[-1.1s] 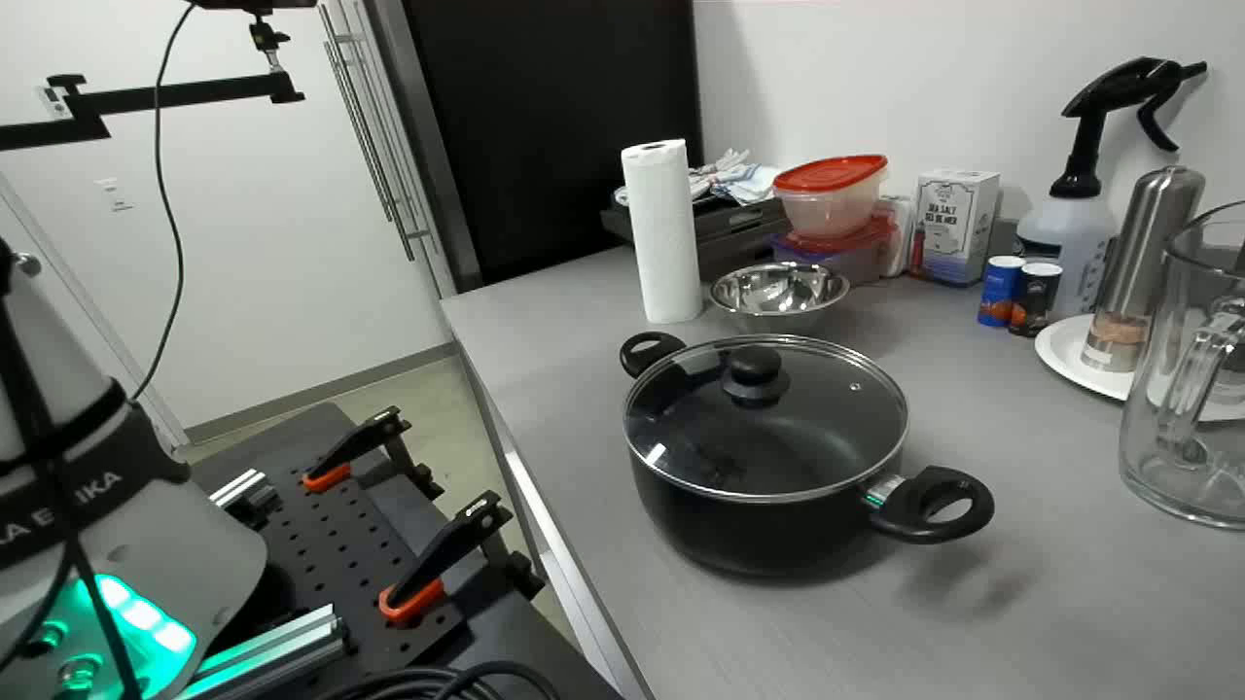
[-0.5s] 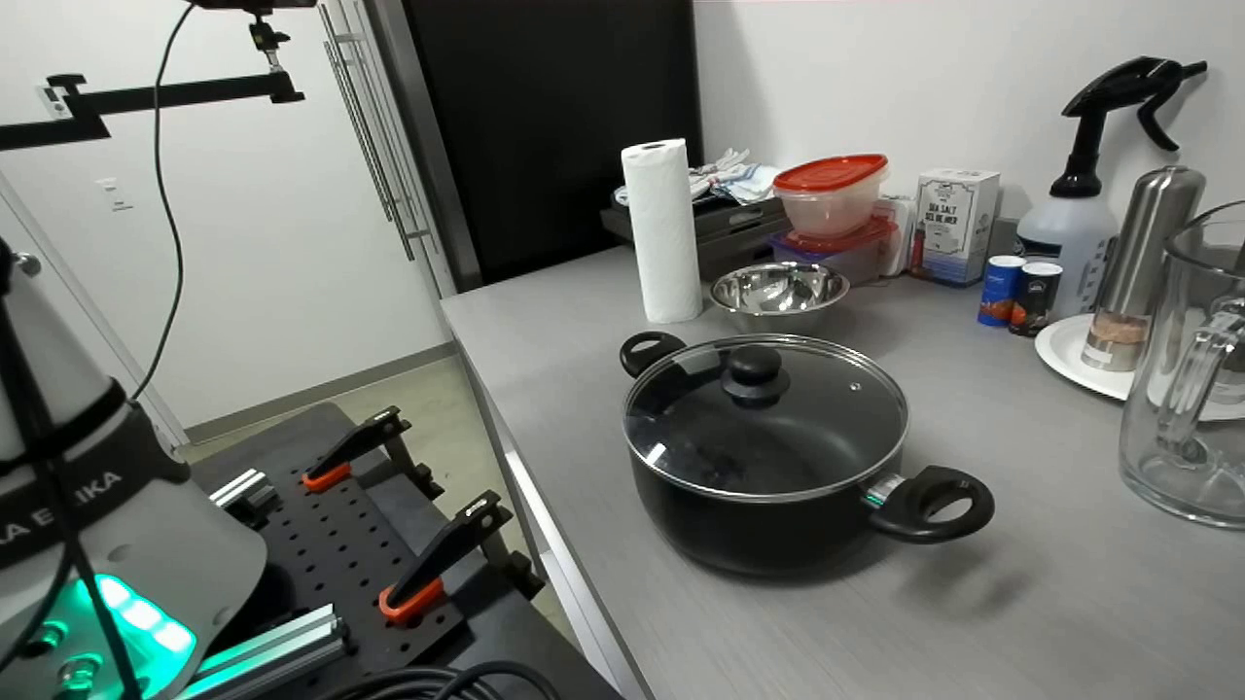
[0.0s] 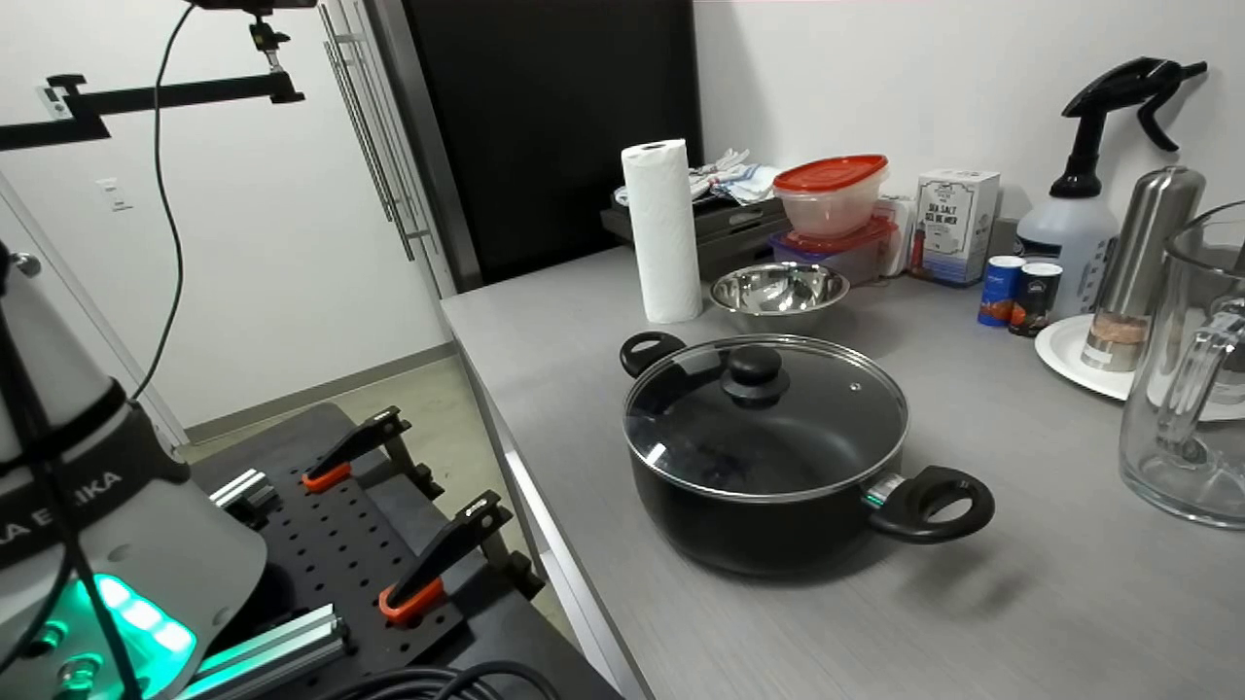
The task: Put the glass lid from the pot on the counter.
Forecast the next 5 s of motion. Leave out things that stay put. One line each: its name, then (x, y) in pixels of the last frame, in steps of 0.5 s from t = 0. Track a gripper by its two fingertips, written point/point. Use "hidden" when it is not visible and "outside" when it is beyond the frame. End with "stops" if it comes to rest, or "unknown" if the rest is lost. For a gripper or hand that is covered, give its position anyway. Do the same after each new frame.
gripper: outside (671, 26)/(600, 22) (721, 100)/(657, 86) (784, 173)/(729, 150) (808, 237)/(763, 206) (801, 307)/(766, 266) (774, 362)/(748, 315) (769, 386)/(746, 337) (772, 394)/(752, 351) stops

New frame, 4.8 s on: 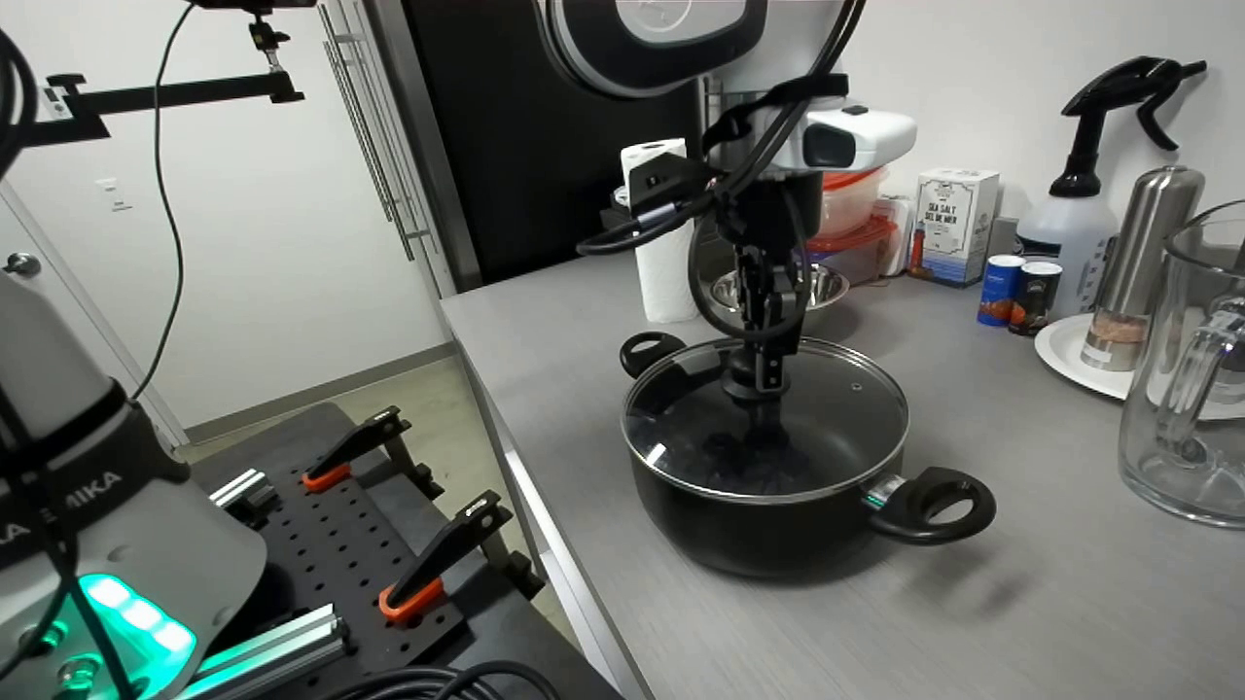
glass lid with black knob: (766, 416) (770, 391) (759, 364) (711, 343) (656, 310) (614, 286) (620, 296) (627, 308) (630, 340) (632, 360) (637, 369)
gripper: (770, 388)/(757, 362) (773, 359)/(760, 334) (763, 329)/(748, 307) (716, 310)/(699, 297) (652, 279)/(636, 273) (620, 255)/(603, 253) (621, 261)/(603, 258) (636, 284)/(617, 281) (642, 319)/(621, 314) (644, 339)/(623, 332) (649, 350)/(628, 342)

